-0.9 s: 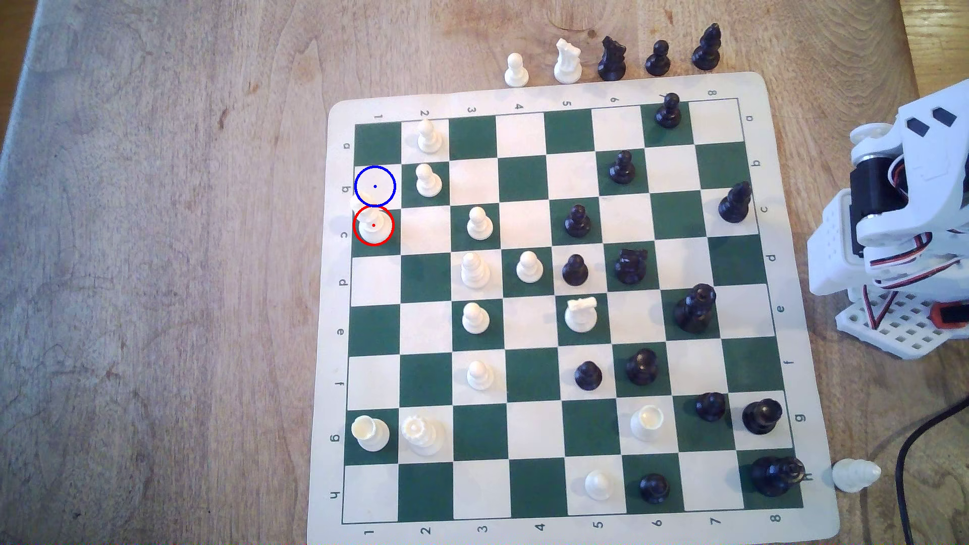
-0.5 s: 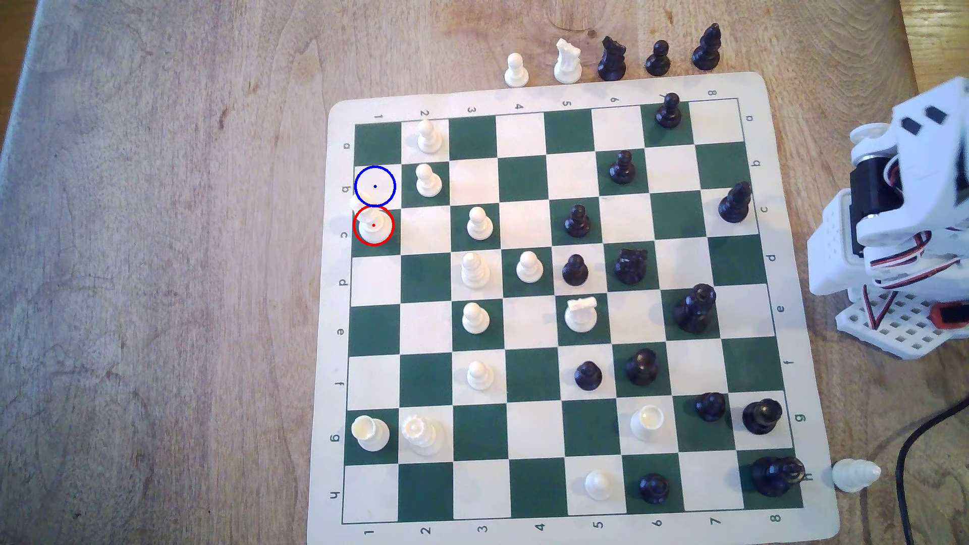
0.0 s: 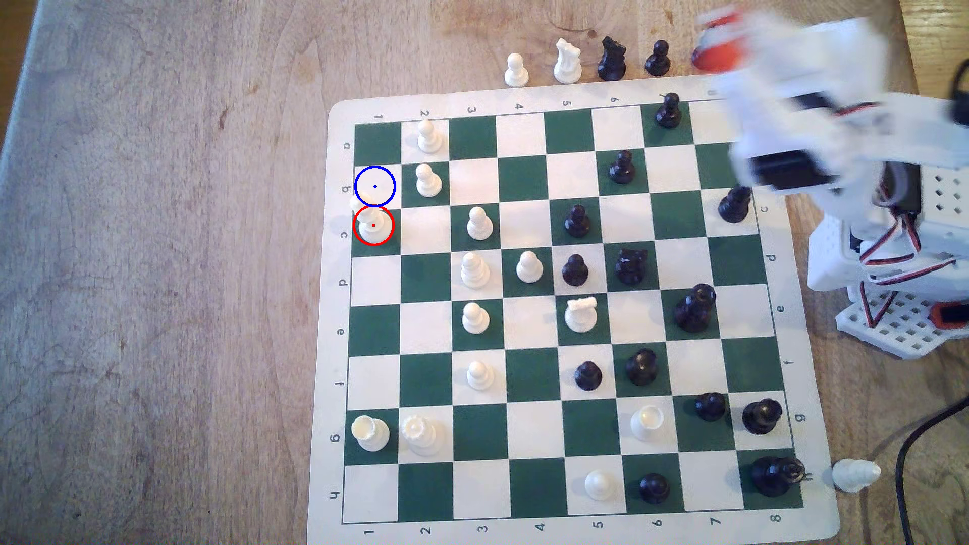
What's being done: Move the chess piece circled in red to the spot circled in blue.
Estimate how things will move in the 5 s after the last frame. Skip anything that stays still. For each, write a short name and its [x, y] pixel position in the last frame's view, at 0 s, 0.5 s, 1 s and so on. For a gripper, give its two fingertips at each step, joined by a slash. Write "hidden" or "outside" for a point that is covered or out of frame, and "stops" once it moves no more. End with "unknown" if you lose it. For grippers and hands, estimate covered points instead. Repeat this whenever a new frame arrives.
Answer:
gripper: [696, 44]/[696, 44] [552, 125]/[552, 125] [508, 146]/[508, 146] [486, 161]/[486, 160] [445, 181]/[446, 177] [397, 192]/[400, 169] [378, 224]/[381, 199] [374, 222]/[377, 198] [368, 222]/[371, 198] [360, 223]/[364, 201] [356, 222]/[358, 206]

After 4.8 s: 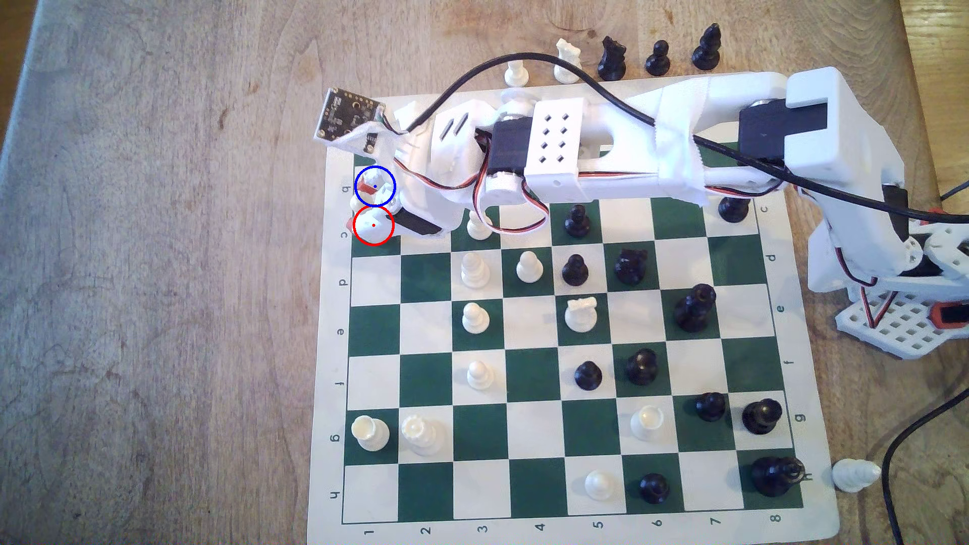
white chess king: [371, 221] [371, 221] [369, 219] [368, 196] [374, 162] [368, 160] [372, 167] [375, 170] [375, 172] [374, 176] [371, 181]
gripper: [351, 219]/[354, 198] [356, 222]/[358, 210] [355, 226]/[357, 216] [347, 216]/[348, 205] [358, 169]/[360, 160] [349, 167]/[351, 157] [355, 166]/[357, 156] [361, 171]/[363, 162] [365, 178]/[368, 169] stops

